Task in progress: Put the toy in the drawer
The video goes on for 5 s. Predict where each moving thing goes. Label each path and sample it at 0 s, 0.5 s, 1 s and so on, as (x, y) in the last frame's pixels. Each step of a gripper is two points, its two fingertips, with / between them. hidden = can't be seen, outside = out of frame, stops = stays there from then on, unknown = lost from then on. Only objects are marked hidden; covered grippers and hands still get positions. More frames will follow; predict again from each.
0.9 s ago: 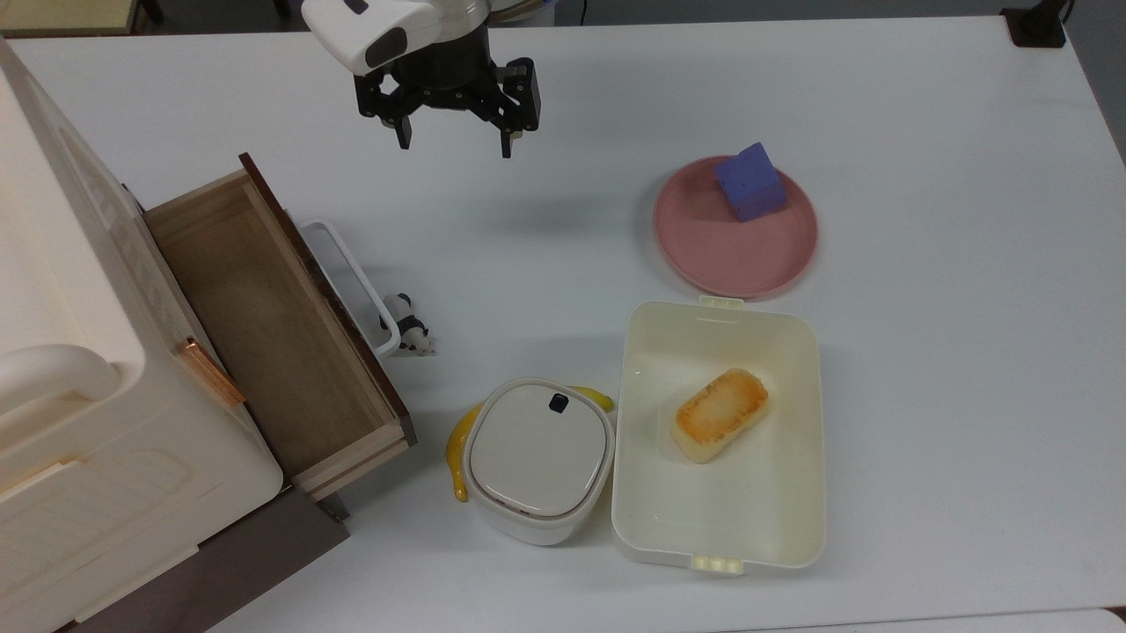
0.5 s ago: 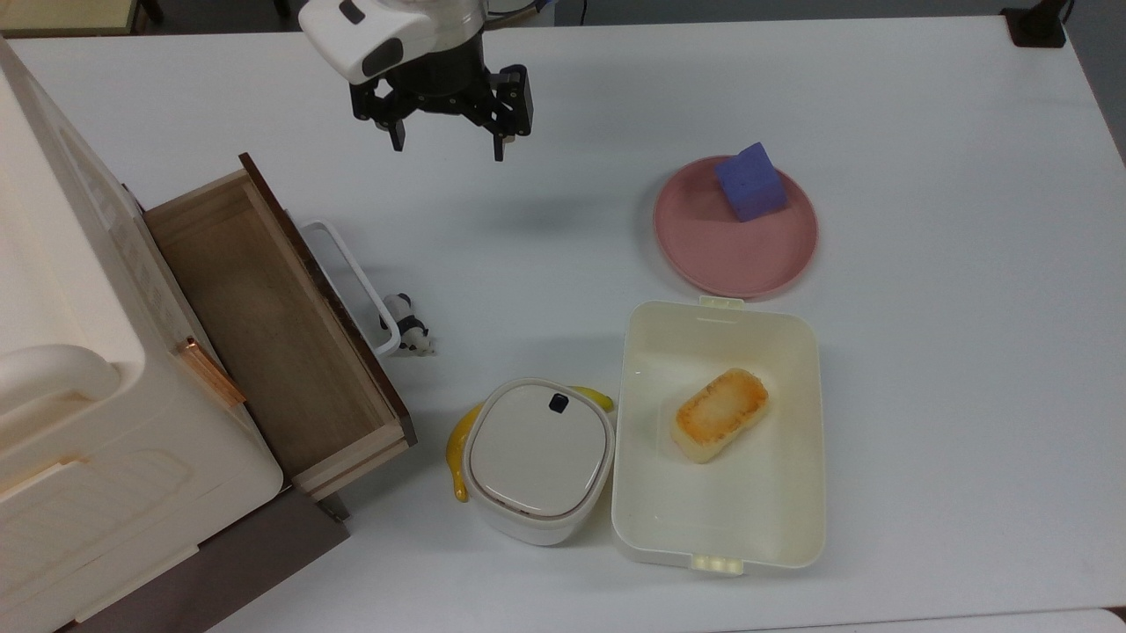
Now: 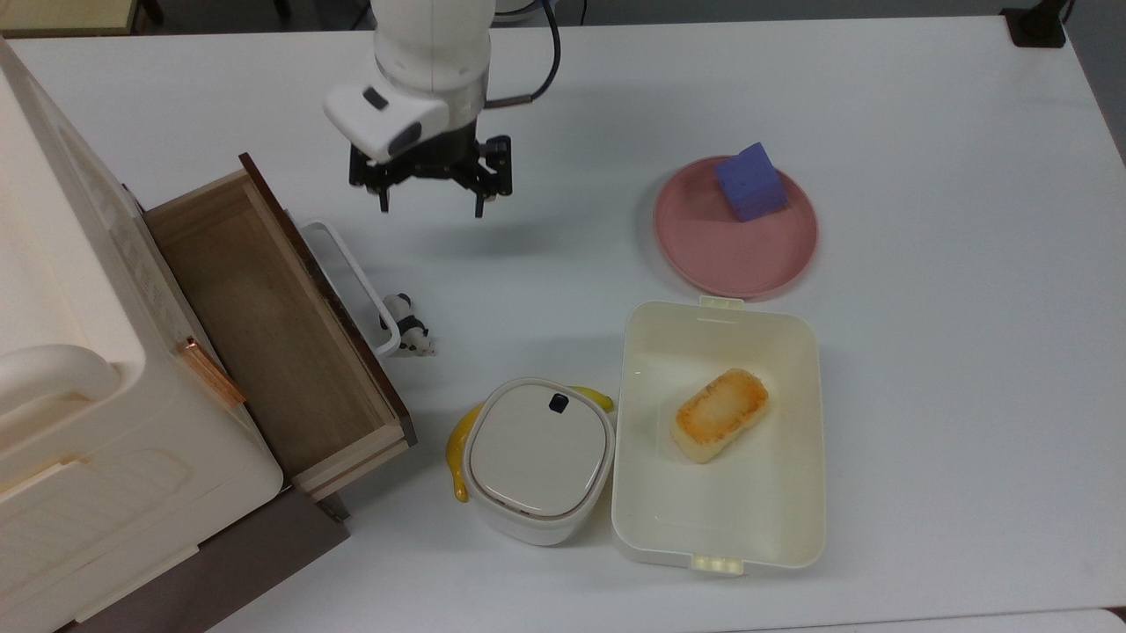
black and white panda toy: (408, 325) (409, 325) (419, 325) (426, 324) (428, 324) (428, 324) (440, 314) (474, 244) (300, 241) (268, 298) (227, 313)
gripper: (388, 206)/(474, 211) (387, 265)/(456, 258) (397, 310)/(440, 304) (395, 310)/(449, 304) (413, 307)/(489, 303) (395, 307)/(464, 305) (417, 311)/(450, 310) (450, 229)/(488, 226) (277, 221)/(321, 221) (243, 271)/(305, 272) (328, 192)/(425, 200)

